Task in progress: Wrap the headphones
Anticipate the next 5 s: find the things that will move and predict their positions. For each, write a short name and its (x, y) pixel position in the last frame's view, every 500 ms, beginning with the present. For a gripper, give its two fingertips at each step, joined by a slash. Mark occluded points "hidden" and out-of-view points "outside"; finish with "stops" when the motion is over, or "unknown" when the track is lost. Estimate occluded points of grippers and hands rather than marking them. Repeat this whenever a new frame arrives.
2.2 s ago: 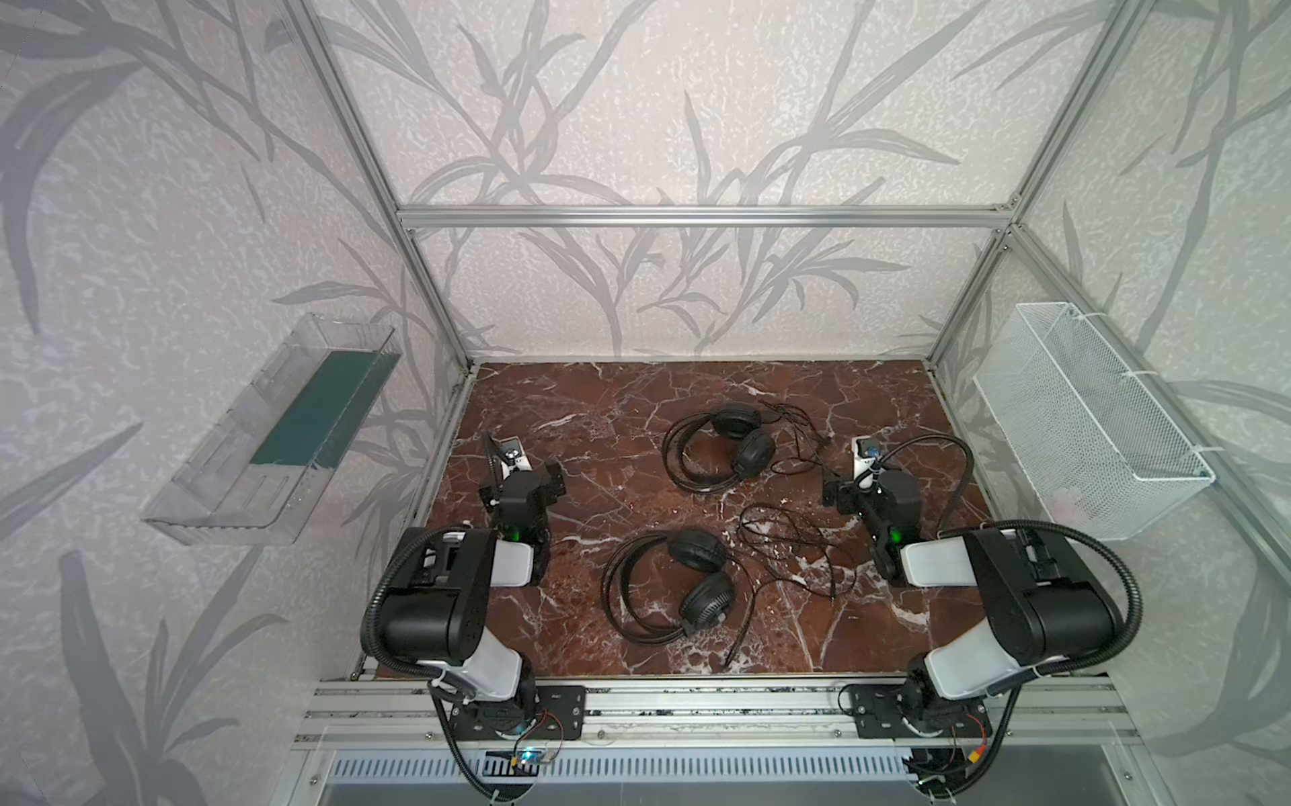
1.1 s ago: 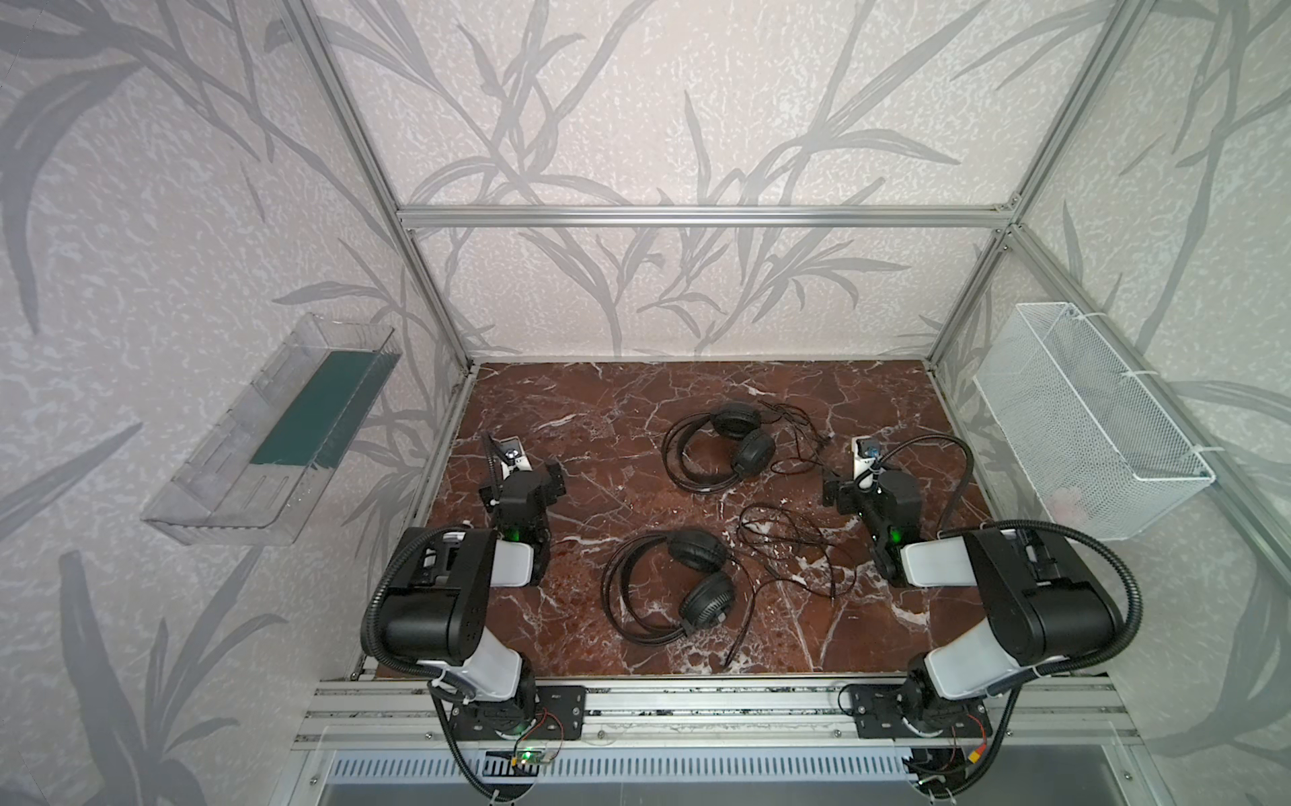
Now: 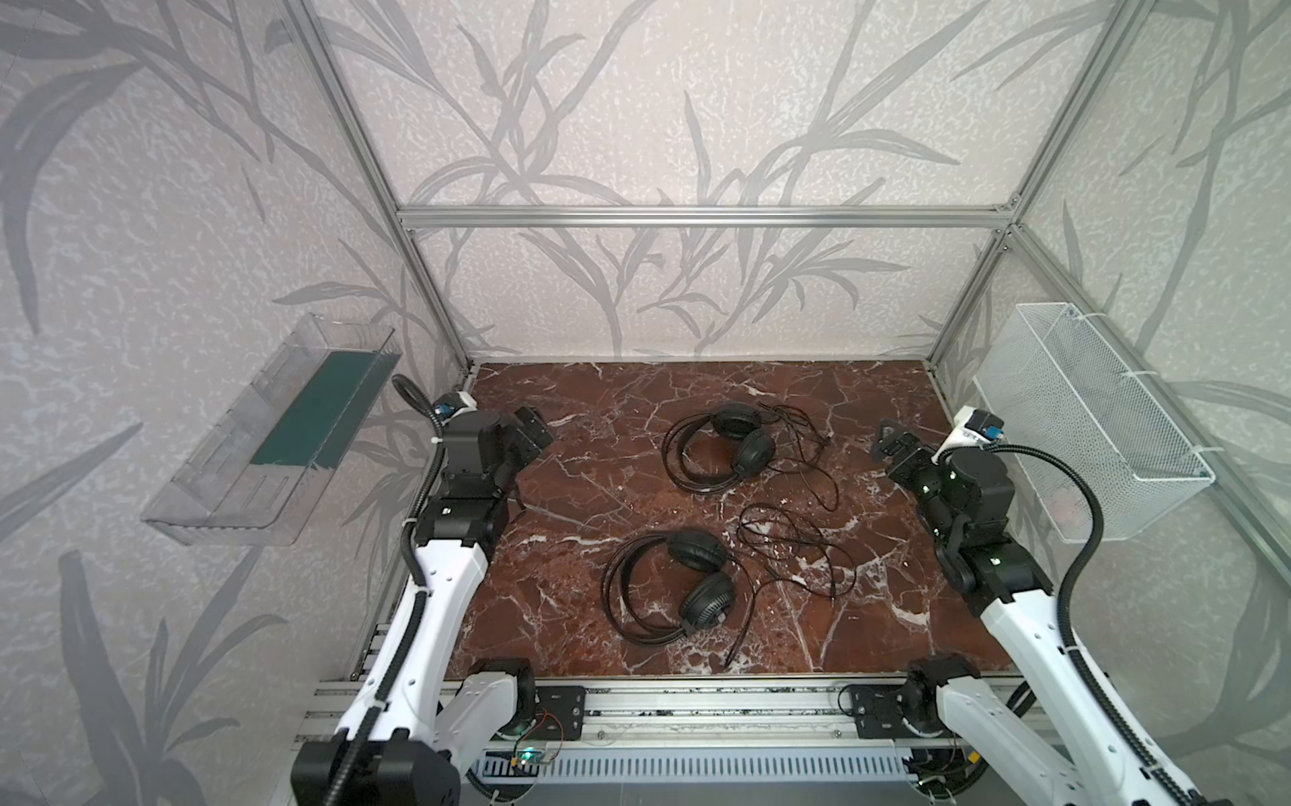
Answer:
black wired headphones with microphone: (720, 447) (720, 447) (723, 446) (726, 442) (726, 441) (726, 441) (726, 443) (711, 419) (676, 380) (646, 387) (630, 391)
left gripper: (524, 411)/(549, 439) (632, 422)/(637, 449) (670, 433)/(670, 459) (678, 426)/(677, 451) (680, 423)/(677, 443) (681, 426)/(676, 441) (680, 433)/(676, 446) (660, 414)/(658, 426) (619, 381)/(618, 397) (586, 388)/(584, 405) (573, 395)/(571, 411)
right gripper: (875, 449)/(894, 425) (844, 471)/(860, 447) (832, 487)/(842, 463) (827, 494)/(832, 465) (823, 499)/(824, 465) (821, 502)/(818, 465) (821, 502)/(816, 465) (827, 505)/(817, 462) (821, 484)/(819, 444) (779, 456)/(796, 431) (733, 468)/(750, 449)

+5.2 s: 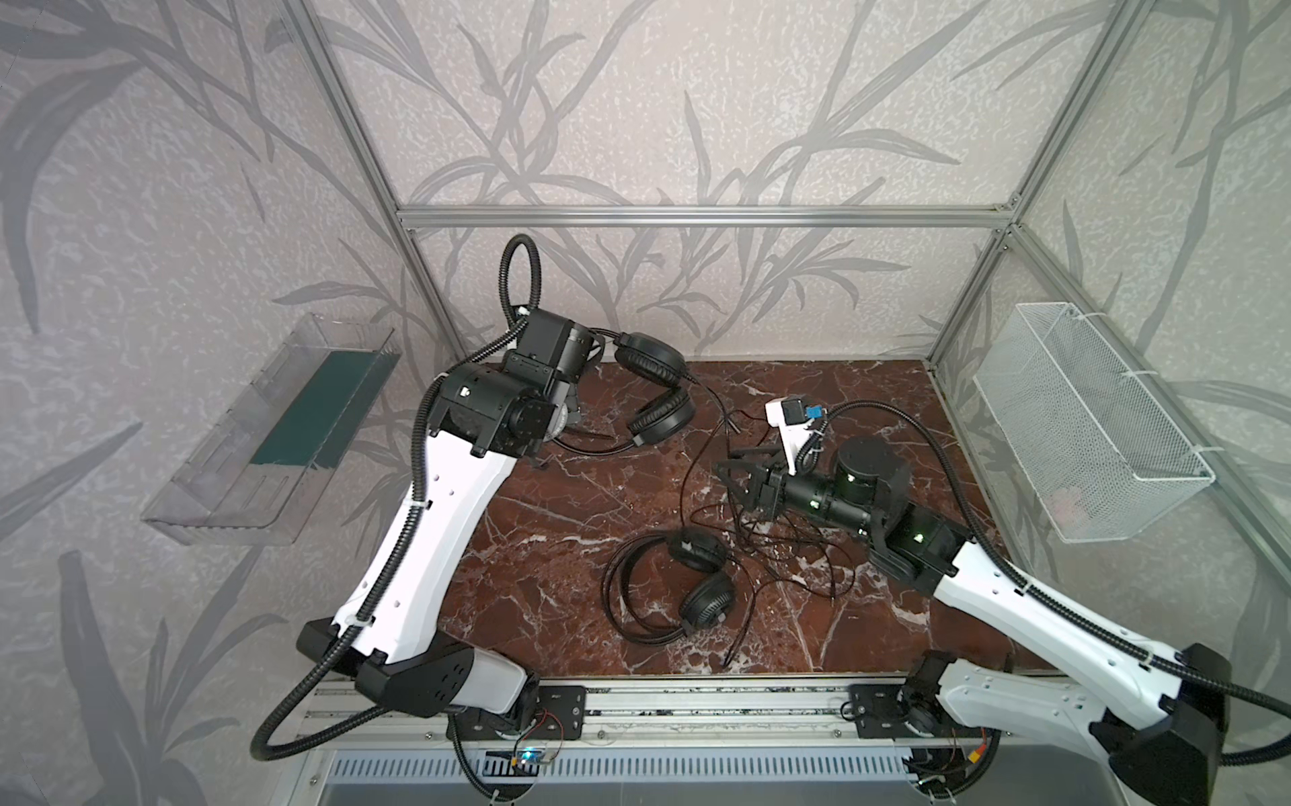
black wired headphones with microphone: (625, 393) (623, 397) (626, 397) (619, 382) (625, 382) (595, 407) (596, 429) (618, 462) (646, 504) (663, 527) (672, 514)
left gripper: (569, 397)/(567, 413) (567, 401)/(565, 417) (561, 403)/(559, 420) (551, 393)/(552, 414) (546, 396)/(553, 423) (513, 423)/(521, 453) (526, 436)/(529, 460) (560, 460)/(557, 476) (577, 501)/(573, 520) (585, 522)/(584, 541) (587, 499)/(590, 520)
right gripper: (718, 472)/(734, 455) (754, 458)/(763, 450) (825, 430)/(835, 422) (777, 464)/(803, 441) (741, 484)/(762, 455) (734, 515)/(743, 484) (723, 537)/(729, 518) (724, 537)/(732, 528) (714, 490)/(722, 483) (694, 418)/(702, 415) (700, 386)/(708, 385)

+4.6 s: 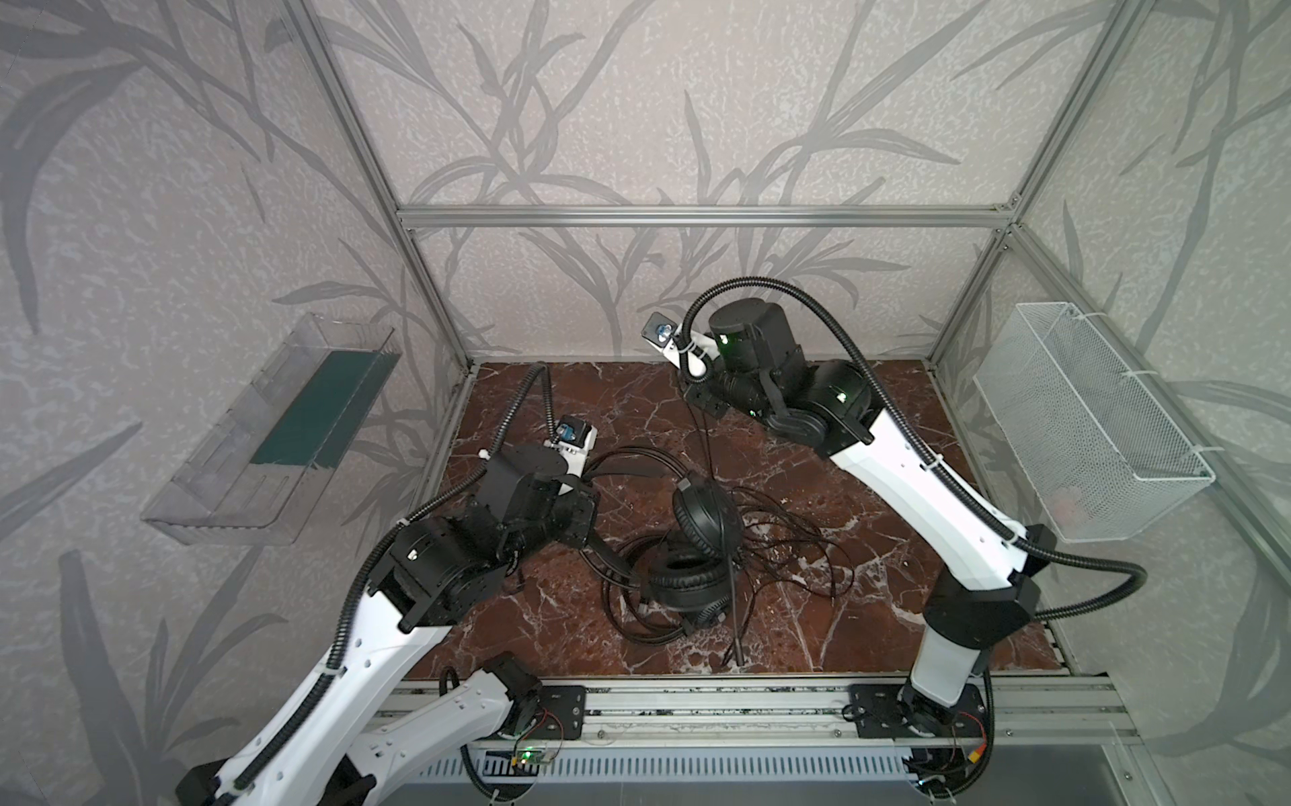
black wired headphones with microphone: (666, 532) (674, 508) (659, 413) (653, 350) (650, 334) (649, 328) (629, 320) (628, 355) (634, 385) (637, 405) (650, 422)
left gripper: (587, 526)/(587, 544) (587, 490)/(591, 512) (567, 419)/(573, 444) (561, 367)/(569, 393) (565, 352)/(573, 378) (568, 347)/(576, 372) (561, 337)/(566, 358) (570, 360)/(572, 376) (578, 388)/(577, 403) (581, 407)/(579, 421) (593, 424)/(591, 438)
right gripper: (690, 399)/(698, 397) (704, 381)/(712, 381) (709, 414)/(723, 402) (701, 434)/(719, 415) (684, 455)/(704, 437) (671, 476)/(687, 461) (663, 496)/(670, 491) (680, 504)/(686, 500) (663, 526)/(669, 521) (648, 536)/(654, 530) (657, 484)/(663, 478)

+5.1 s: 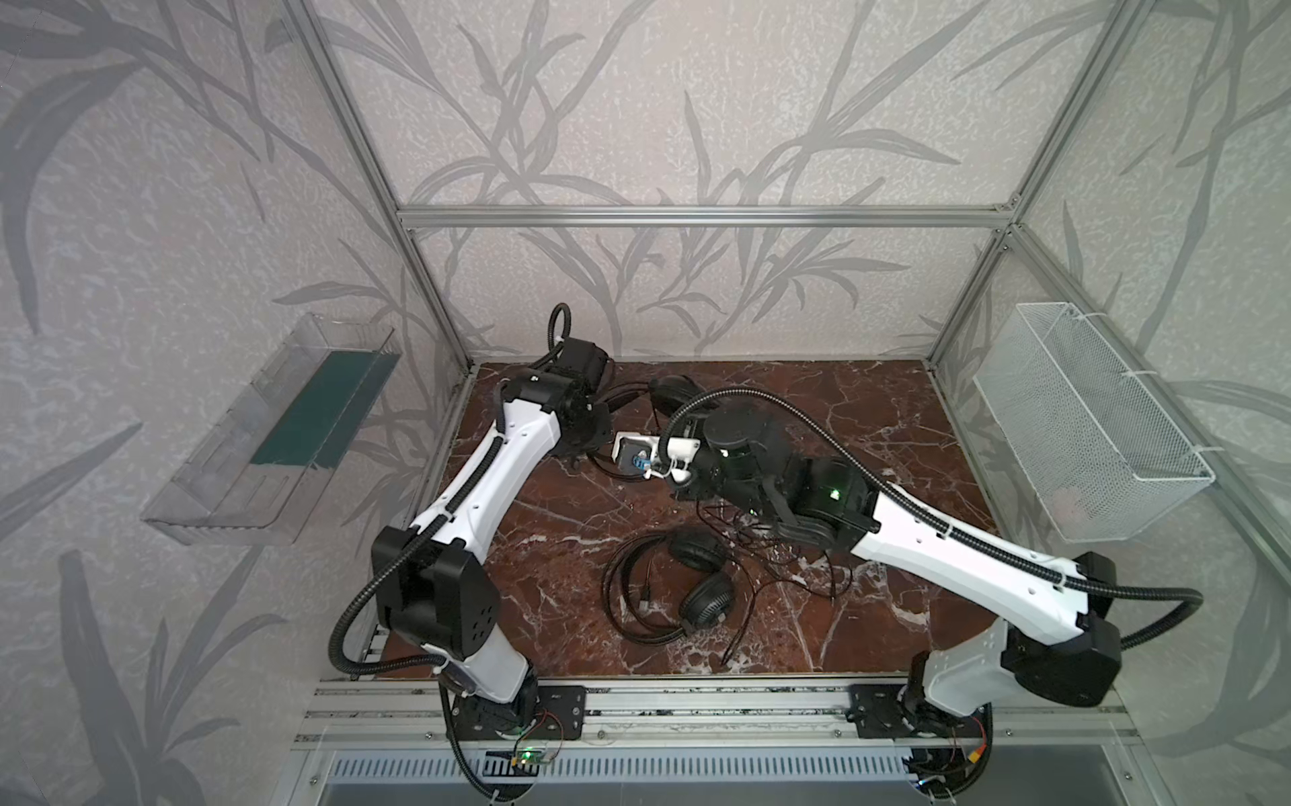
black wired headphones with microphone: (654, 427) (652, 455) (650, 457) (649, 456) (643, 409) (638, 406) (634, 408) (632, 413) (637, 421) (643, 434) (650, 462)
left gripper: (597, 429)/(595, 443) (595, 457)/(593, 472) (590, 456)/(589, 473) (584, 453)/(584, 471) (567, 411)/(571, 431) (562, 409)/(566, 429) (563, 410)/(566, 429) (572, 413)/(572, 430) (576, 424)/(575, 440) (582, 436)/(580, 452) (590, 461)/(587, 477)
right gripper: (660, 472)/(666, 465) (654, 357)/(662, 353) (703, 387)/(711, 382) (746, 421)/(754, 415) (710, 506)/(718, 500) (709, 455)/(717, 449) (730, 430)/(738, 425) (771, 424)/(779, 420) (695, 430)/(702, 424) (629, 424)/(635, 416) (637, 375)/(643, 367)

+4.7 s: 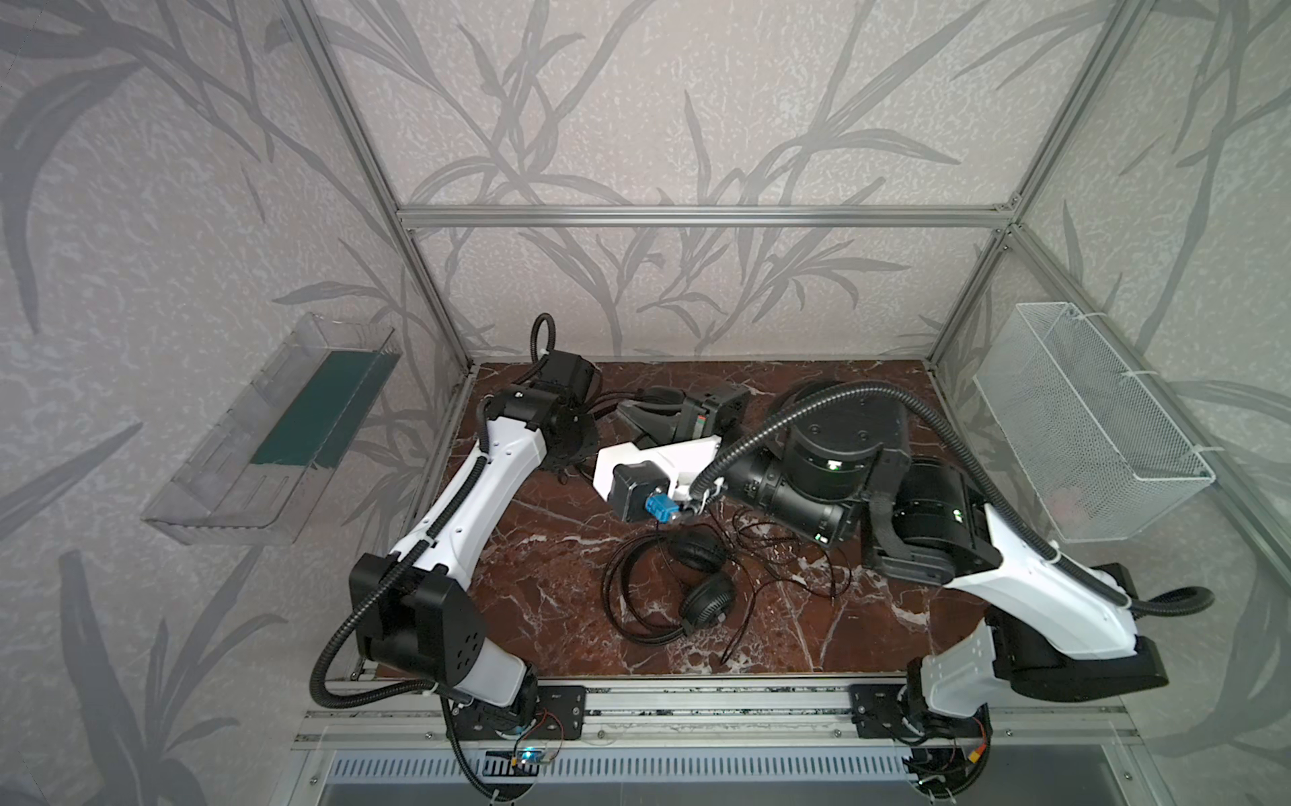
black wired headphones with microphone: (645, 439) (654, 478) (662, 516) (666, 540) (649, 532) (639, 514) (628, 486) (611, 450) (612, 411) (656, 389) (668, 383)
left gripper: (585, 441)/(583, 457) (593, 474)/(589, 491) (601, 506)/(595, 524) (593, 534)/(587, 554) (558, 526)/(558, 549) (541, 508)/(546, 534) (526, 483)/(533, 511) (506, 456)/(515, 485) (506, 424)/(517, 454) (561, 395)/(571, 423) (573, 387)/(581, 415)
right gripper: (619, 411)/(625, 403) (649, 351)/(655, 343) (678, 290)/(684, 282) (702, 288)/(710, 284) (707, 288)/(715, 286) (714, 298)/(723, 296) (731, 329)/(737, 326) (753, 348)/(759, 343) (755, 370)/(761, 364) (734, 395)/(740, 389) (750, 451)/(756, 445)

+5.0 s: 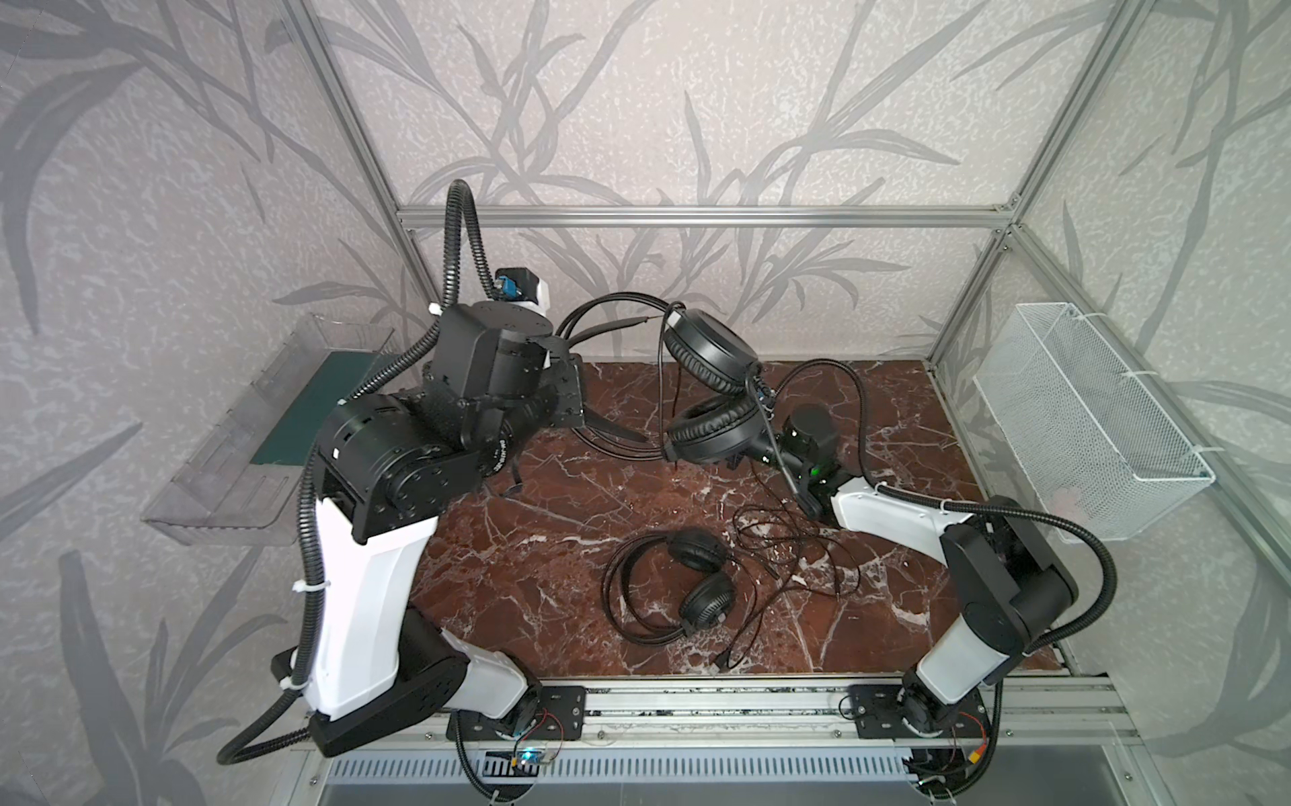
black wired headphones with microphone: (668, 383) (652, 356) (636, 328) (625, 318) (634, 375) (645, 423) (641, 452) (642, 467) (641, 479) stops
left gripper: (573, 387)/(581, 415) (565, 365)/(572, 391) (557, 344)/(564, 368) (555, 336)/(560, 357) (576, 382)/(577, 398) (591, 423)/(589, 437) (585, 452)/(581, 468) (583, 465)/(579, 482) (582, 474)/(578, 490) stops
right gripper: (750, 451)/(756, 445) (717, 472)/(723, 466) (684, 493)/(690, 487) (657, 504)/(663, 498) (652, 474)/(658, 467) (635, 447)/(641, 441) (648, 403)/(654, 397) (653, 355)/(659, 349) (666, 299)/(672, 295) (721, 308)/(728, 301) (775, 339)/(783, 328)

